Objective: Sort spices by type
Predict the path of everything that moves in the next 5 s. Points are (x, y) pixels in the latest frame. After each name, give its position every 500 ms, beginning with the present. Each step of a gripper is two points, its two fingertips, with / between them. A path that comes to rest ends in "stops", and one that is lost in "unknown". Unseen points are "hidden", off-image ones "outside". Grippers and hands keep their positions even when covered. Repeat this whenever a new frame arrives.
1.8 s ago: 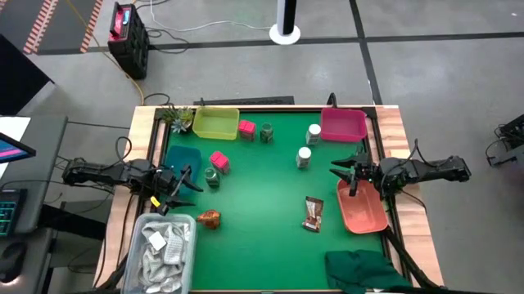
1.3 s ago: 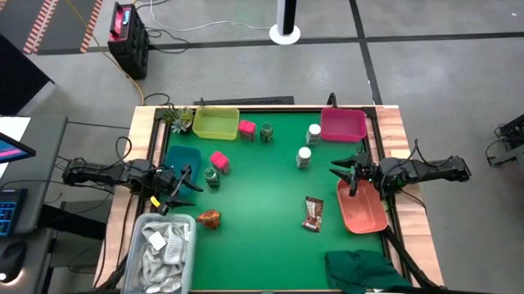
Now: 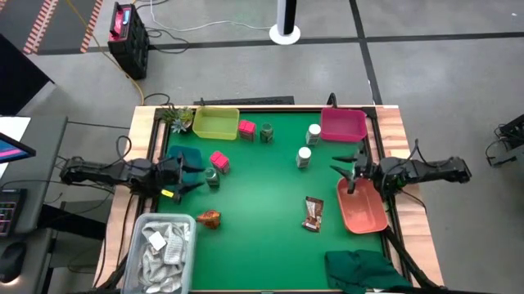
robot's left gripper: (206, 170)/(205, 182) (210, 166)/(212, 177) (211, 162)/(215, 173) (216, 163)/(218, 175) (216, 161)/(220, 173) (214, 161)/(218, 174) (206, 163)/(212, 179) (211, 167)/(216, 183) (213, 174)/(215, 183) (210, 167)/(213, 177) (191, 139)/(198, 147)
robot's right gripper: (330, 166)/(332, 157) (331, 163)/(334, 154) (331, 160)/(333, 154) (333, 156)/(334, 151) (327, 155)/(330, 148) (316, 158)/(319, 148) (305, 160)/(310, 147) (300, 163)/(304, 150) stops

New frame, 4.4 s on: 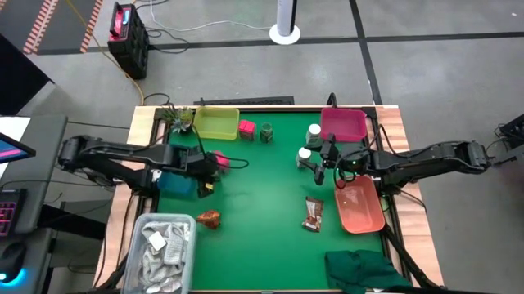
robot's left gripper: (212, 169)/(215, 179) (192, 147)/(198, 155) (200, 119)/(207, 126) (202, 119)/(209, 124) (203, 119)/(211, 123) (209, 116)/(218, 121) (214, 107)/(220, 114) (223, 113)/(226, 121) (221, 118)/(224, 127) (223, 116)/(230, 122) (223, 115)/(232, 119)
robot's right gripper: (299, 160)/(304, 147) (299, 160)/(304, 147) (299, 162)/(303, 149) (299, 161)/(303, 148) (297, 167)/(300, 153) (298, 175)/(299, 160) (297, 174)/(299, 159) (297, 169)/(300, 155) (297, 170)/(300, 155) (297, 174)/(299, 159) (298, 182)/(298, 167)

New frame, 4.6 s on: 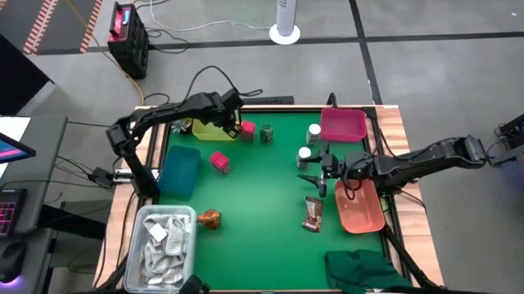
robot's left gripper: (223, 117)/(230, 123) (223, 115)/(232, 119) (223, 118)/(233, 119) (222, 123)/(232, 124) (221, 124)/(233, 126) (220, 113)/(234, 117) (256, 115)/(268, 123) (262, 118)/(274, 128) (264, 120)/(276, 132) stops
robot's right gripper: (297, 176)/(299, 161) (298, 183)/(298, 168) (299, 191)/(298, 175) (302, 199)/(300, 183) (305, 207)/(301, 190) (304, 205)/(301, 188) (302, 196)/(301, 180) (306, 190)/(304, 174) stops

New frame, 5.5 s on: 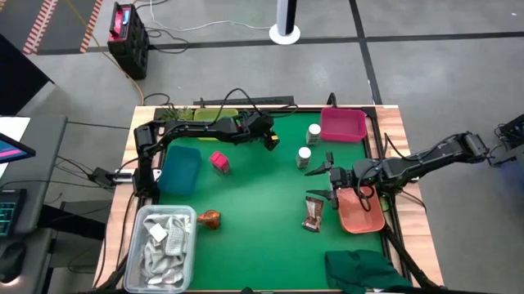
green spice jar: hidden hidden hidden (262, 127) (243, 120) (228, 119) hidden hidden hidden hidden (229, 124)
robot's left gripper: (263, 122)/(274, 133) (264, 123)/(273, 131) (266, 125)/(272, 131) (262, 120)/(269, 127) (233, 110)/(241, 117) (207, 109)/(217, 113) (206, 110)/(216, 112) (204, 117)/(214, 119) (209, 119)/(218, 120) (209, 121)/(222, 123) (207, 114)/(222, 117)
robot's right gripper: (306, 191)/(305, 175) (306, 191)/(305, 175) (306, 191)/(305, 175) (306, 191)/(305, 175) (307, 194)/(305, 178) (308, 196)/(305, 180) (309, 200)/(306, 183) stops

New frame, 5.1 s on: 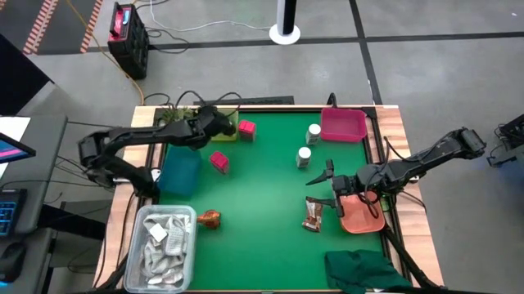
pink-lidded spice container: (219, 163) (219, 163) (219, 163) (219, 163) (219, 163) (216, 164) (215, 161) (203, 160) (192, 166) (182, 172) (180, 176)
robot's left gripper: (208, 113)/(224, 117) (227, 143)/(235, 157) (226, 151)/(225, 167) (223, 155)/(218, 169) (221, 157)/(215, 171) (218, 160)/(214, 170) (215, 154)/(215, 165) (200, 150)/(202, 161) (177, 157)/(180, 167) (180, 168)/(179, 179) (179, 169)/(178, 185)

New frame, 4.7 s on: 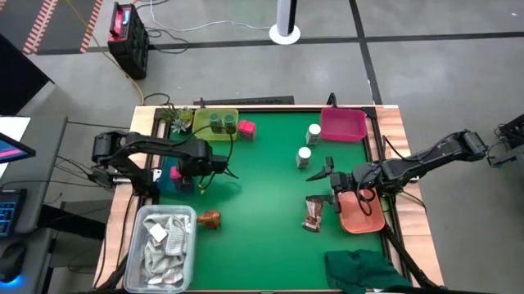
pink-lidded spice container: (246, 131) (246, 131) (246, 131) hidden hidden (246, 131) (246, 131) (246, 131) (246, 140) (225, 148) (195, 156)
robot's left gripper: (180, 170)/(179, 181) (177, 168)/(178, 185) (210, 148)/(214, 162) (234, 127)/(235, 141) (246, 117)/(245, 131) (251, 115)/(250, 128) (251, 121)/(249, 135) (248, 126)/(246, 139) (251, 134)/(250, 143) (225, 145)/(226, 155) (194, 149)/(197, 159)

